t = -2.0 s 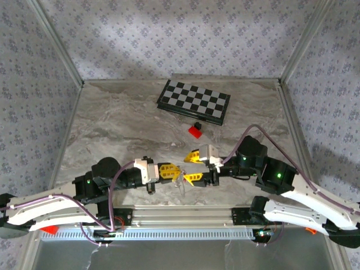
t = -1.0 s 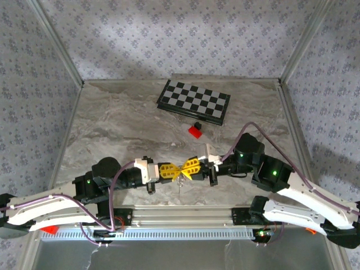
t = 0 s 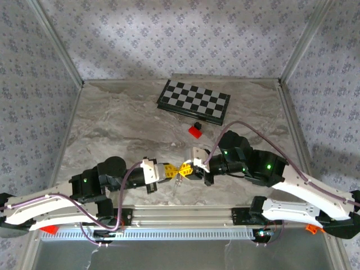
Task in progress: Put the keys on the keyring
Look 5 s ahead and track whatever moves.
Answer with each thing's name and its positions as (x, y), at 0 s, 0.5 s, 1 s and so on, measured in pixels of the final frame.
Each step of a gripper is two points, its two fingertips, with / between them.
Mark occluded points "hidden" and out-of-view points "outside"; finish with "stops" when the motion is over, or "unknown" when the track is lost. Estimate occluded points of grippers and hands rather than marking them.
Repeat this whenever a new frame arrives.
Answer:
metal keyring plate with rings: (178, 182) (179, 183) (181, 184) (181, 185) (179, 186) (180, 184) (180, 184) (180, 185) (181, 186) (181, 187) (182, 190)
robot's left gripper: (177, 169)/(177, 169) (177, 171)/(177, 171) (180, 172)/(180, 172) (177, 169)/(178, 170) (175, 165)/(176, 171) (175, 166)/(177, 173) (178, 170)/(179, 173) (179, 172)/(179, 172) (184, 173)/(184, 173) stops
robot's right gripper: (180, 173)/(180, 171) (182, 177)/(182, 168) (182, 177)/(182, 171) (181, 171)/(181, 170) (181, 174)/(181, 174) (182, 173)/(182, 172) (182, 173)/(182, 172) (181, 174)/(181, 170) (185, 177)/(185, 173) (187, 178)/(186, 172) (188, 175)/(187, 175)

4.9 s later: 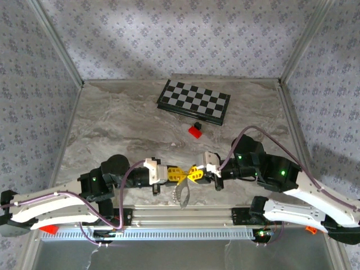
metal keyring plate with rings: (181, 192) (184, 186) (183, 185) (183, 184) (182, 184) (183, 185) (184, 186) (184, 186) (182, 183) stops
robot's left gripper: (186, 174)/(186, 174) (184, 168)/(185, 172) (183, 171)/(183, 172) (178, 171)/(178, 171) (180, 173)/(181, 174) (182, 174)/(182, 174) (182, 175)/(182, 176) (184, 176)/(184, 176) (185, 173)/(185, 174) (181, 168)/(181, 169) (181, 171)/(181, 171)

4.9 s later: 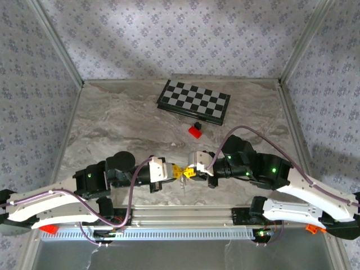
metal keyring plate with rings: (183, 182) (176, 185) (178, 185) (180, 185) (181, 184) (181, 185) (181, 186) (180, 187) (182, 186) (181, 182) (181, 183)
robot's right gripper: (185, 173)/(185, 172) (187, 177)/(187, 169) (186, 176)/(186, 172) (185, 177)/(184, 172) (185, 175)/(185, 174) (184, 176)/(184, 175) (183, 178)/(183, 178) (183, 179)/(183, 178) (189, 183)/(189, 172) (189, 184)/(189, 173) (185, 184)/(185, 172)

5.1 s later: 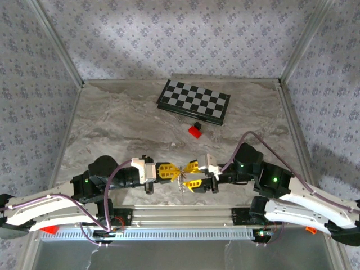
metal keyring plate with rings: (181, 183) (179, 181) (181, 180) (181, 182) (181, 183) (181, 183) (182, 180) (182, 170) (182, 161) (191, 146) (198, 141)
key with red tag: (183, 175) (183, 174) (184, 172) (185, 172) (186, 172) (187, 170) (187, 169) hidden hidden hidden (207, 140)
robot's left gripper: (180, 170)/(180, 170) (179, 169)/(179, 169) (180, 170)/(180, 170) (180, 171)/(180, 171) (180, 171)/(180, 172) (182, 171)/(183, 171) (181, 169)/(181, 169) (178, 165)/(180, 171) (174, 163)/(178, 175) (171, 158)/(181, 181) (172, 157)/(182, 179)
robot's right gripper: (184, 184)/(184, 172) (182, 179)/(182, 175) (184, 175)/(184, 174) (186, 173)/(186, 173) (187, 173)/(187, 172) (187, 172)/(187, 172) (189, 166)/(189, 165) (191, 158)/(191, 158) (191, 148)/(191, 147) (196, 138)/(196, 138) (205, 132)/(205, 132)

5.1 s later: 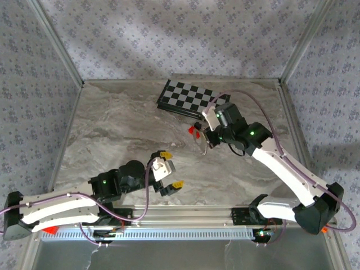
metal keyring plate with rings: (200, 141) (212, 135) (214, 132) (215, 130) (215, 131) (217, 134) (216, 139) (214, 148) (213, 153) stops
key with red tag: (207, 140) (220, 129) (222, 127) (223, 126) (221, 129) (219, 139) (216, 152) (212, 163) (210, 170) (209, 172) (209, 174)
robot's left gripper: (172, 157)/(182, 179) (172, 153)/(184, 174) (172, 152)/(184, 173) (169, 151)/(182, 171) stops
robot's right gripper: (205, 132)/(206, 132) (219, 125)/(219, 125) (224, 117)/(225, 117) (223, 118)/(224, 118) (222, 124)/(222, 124) (218, 135)/(218, 135) (215, 149)/(215, 149) (211, 161)/(211, 161) (210, 169)/(210, 169) (210, 173)/(210, 173) (209, 173)/(212, 173)

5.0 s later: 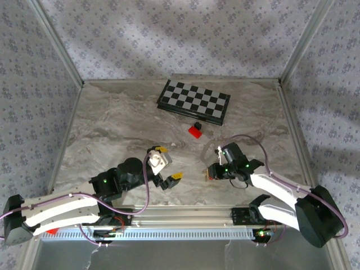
robot's left gripper: (168, 152)/(181, 171) (166, 151)/(180, 170) (147, 146)/(166, 161) (118, 144)/(142, 150) (100, 148)/(124, 149) (93, 151)/(116, 150) (97, 150)/(119, 149) (93, 148)/(115, 146) (93, 147)/(114, 144) (96, 143)/(117, 141) (100, 135)/(121, 133)
robot's right gripper: (209, 173)/(212, 173) (211, 167)/(218, 167) (215, 158)/(233, 156) (234, 144)/(255, 145) (248, 141)/(269, 146) (248, 143)/(269, 147) (247, 145)/(268, 148) (245, 142)/(266, 145) (244, 140)/(265, 142) (243, 136)/(264, 138) (242, 132)/(262, 133)

